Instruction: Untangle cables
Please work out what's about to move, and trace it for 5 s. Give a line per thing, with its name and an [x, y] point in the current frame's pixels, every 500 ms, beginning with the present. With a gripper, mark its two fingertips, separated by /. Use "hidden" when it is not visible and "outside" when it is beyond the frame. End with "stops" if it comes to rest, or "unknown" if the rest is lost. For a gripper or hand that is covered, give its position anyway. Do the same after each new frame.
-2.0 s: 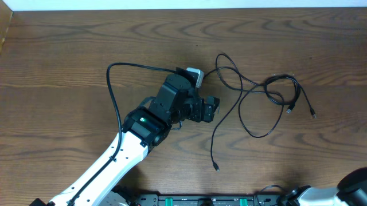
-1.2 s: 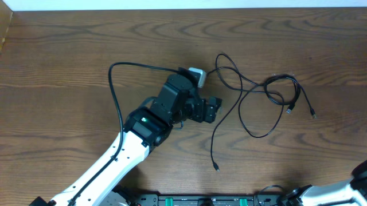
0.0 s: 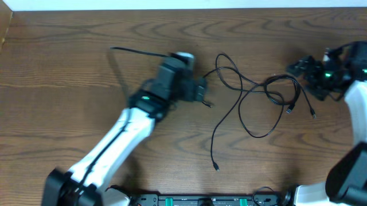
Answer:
short black cable: [220, 109] [218, 109] [216, 113] [221, 125] [235, 157] [235, 159] [232, 161] stops
long black USB cable: [267, 94] [263, 94] [253, 94] [242, 103] [236, 143] [226, 144] [222, 145] stops
robot's left gripper: [180, 77]/[207, 83] [142, 76]/[169, 74] [141, 78]/[168, 76] [169, 77]/[191, 82] [186, 80]/[202, 90] [195, 88]/[205, 100] [195, 89]/[205, 99] [195, 88]/[205, 98] [189, 84]/[204, 94] [201, 90]/[220, 105] [206, 93]/[223, 112]
robot's right gripper: [288, 67]/[304, 85] [255, 85]/[258, 89] [249, 75]/[249, 75] [251, 101]/[251, 101] [244, 132]/[244, 132] [232, 139]/[232, 139] [229, 140]/[229, 140] [229, 140]/[229, 140] [227, 134]/[227, 134] stops

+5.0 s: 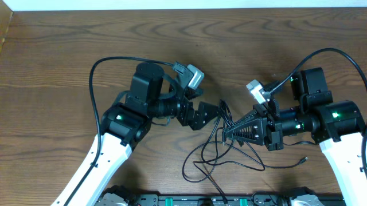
short black cable: [232, 161] [232, 161] [237, 159] [225, 139] [228, 126] [235, 114] [242, 118] [246, 131] [247, 134] [247, 135] [247, 138]
long black USB cable: [225, 147] [226, 146] [223, 114] [200, 95] [198, 99] [201, 104] [201, 104] [205, 113] [207, 117] [207, 118] [204, 122]
robot's left gripper: [206, 93]/[223, 112] [217, 93]/[234, 112] [189, 73]/[212, 77] [140, 63]/[165, 58] [129, 65]/[154, 59] [142, 65]/[158, 61] [145, 68]/[161, 64] [158, 71]/[174, 71] [158, 72]/[185, 73] [170, 71]/[172, 72] [169, 74]/[170, 75]
robot's right gripper: [227, 133]/[227, 133] [227, 133]/[227, 133] [227, 132]/[227, 132] [226, 131]/[226, 131] [268, 136]/[268, 136] [305, 133]/[309, 135] [329, 140]/[340, 148] [300, 112]/[322, 139] [287, 111]/[311, 136] [284, 107]/[307, 131] [239, 98]/[264, 110]

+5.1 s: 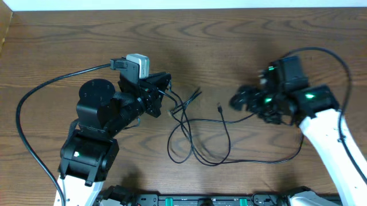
short black cable: [247, 138] [247, 138] [250, 138] [263, 135] [257, 131] [248, 134] [246, 135] [244, 136] stops
long black USB cable: [204, 124] [204, 124] [200, 124] [194, 116] [197, 107] [174, 107] [169, 107] [172, 112] [170, 117] [167, 116] [167, 115]
robot's left gripper: [169, 74]/[170, 75] [170, 74]/[171, 74] [170, 73]/[171, 74] [159, 74]/[161, 74] [135, 82]/[136, 82] [110, 88]/[112, 87] [130, 55]/[132, 55] [129, 46]/[131, 47] stops
robot's right gripper: [229, 104]/[254, 113] [192, 121]/[211, 116] [173, 118]/[184, 115] [253, 114]/[253, 114] [325, 50]/[325, 50] outside [267, 58]/[281, 62] [201, 104]/[215, 98] [176, 144]/[188, 133] [171, 147]/[173, 144] [171, 142]/[185, 130]

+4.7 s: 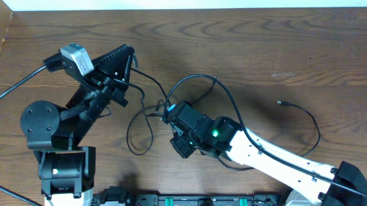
short black cable: [242, 137] [243, 137] [263, 129] [290, 112] [322, 86] [346, 92] [342, 103] [341, 109] [341, 109] [343, 110] hidden
long black USB cable: [165, 114] [167, 116] [181, 104] [198, 89] [171, 104] stops
robot's left gripper: [130, 47]/[132, 48] [130, 48]/[132, 48] [131, 49]/[133, 50] [130, 64]/[131, 64] [96, 92]/[98, 92] [93, 93]/[94, 92] stops
robot's right gripper: [177, 140]/[177, 140] [169, 140]/[181, 130] [200, 136]/[200, 136] [291, 56]/[291, 56] outside outside outside [329, 65]/[353, 82] [330, 70]/[347, 85] [341, 68]/[341, 68] outside

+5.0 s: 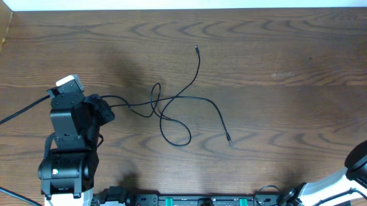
long black USB cable: [169, 105] [170, 104] [187, 103] [201, 105] [197, 110] [186, 120] [186, 122] [195, 118] stops
robot's left gripper: [93, 95]/[95, 95] [94, 95]/[96, 94] [142, 81]/[143, 81] [176, 75]/[186, 78] [154, 79]/[180, 85] [91, 108]/[126, 101] [138, 125]/[166, 133] [133, 159]/[162, 157] [113, 150]/[143, 146] [95, 114]/[125, 97] [82, 120]/[113, 99]
robot's right gripper: outside outside outside [328, 53]/[349, 75] [290, 53]/[314, 69] [219, 77]/[244, 79] [212, 96]/[237, 93] [213, 102]/[238, 97] [197, 104]/[219, 97] [164, 122]/[186, 115] [152, 119]/[176, 111]

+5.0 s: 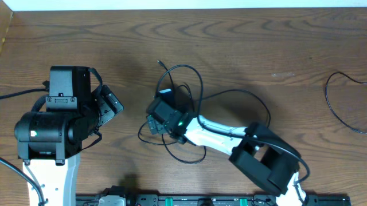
long black USB cable: [195, 118] [197, 117] [257, 60] [288, 51] [304, 50] [295, 37] [307, 40] [314, 41] stops
robot's left gripper: [82, 120]/[113, 99] [82, 119]/[113, 99] [82, 119]/[113, 98] [82, 118]/[113, 97] [82, 118]/[113, 97] [82, 118]/[113, 97] [84, 118]/[114, 97] [85, 115]/[115, 95] [81, 106]/[113, 89] [73, 116]/[108, 99] [74, 117]/[109, 100]
robot's right gripper: [152, 119]/[176, 111] [177, 108]/[177, 108] outside [348, 6]/[348, 6] outside outside [292, 21]/[317, 24] outside outside [350, 20]/outside [333, 48]/[352, 64]

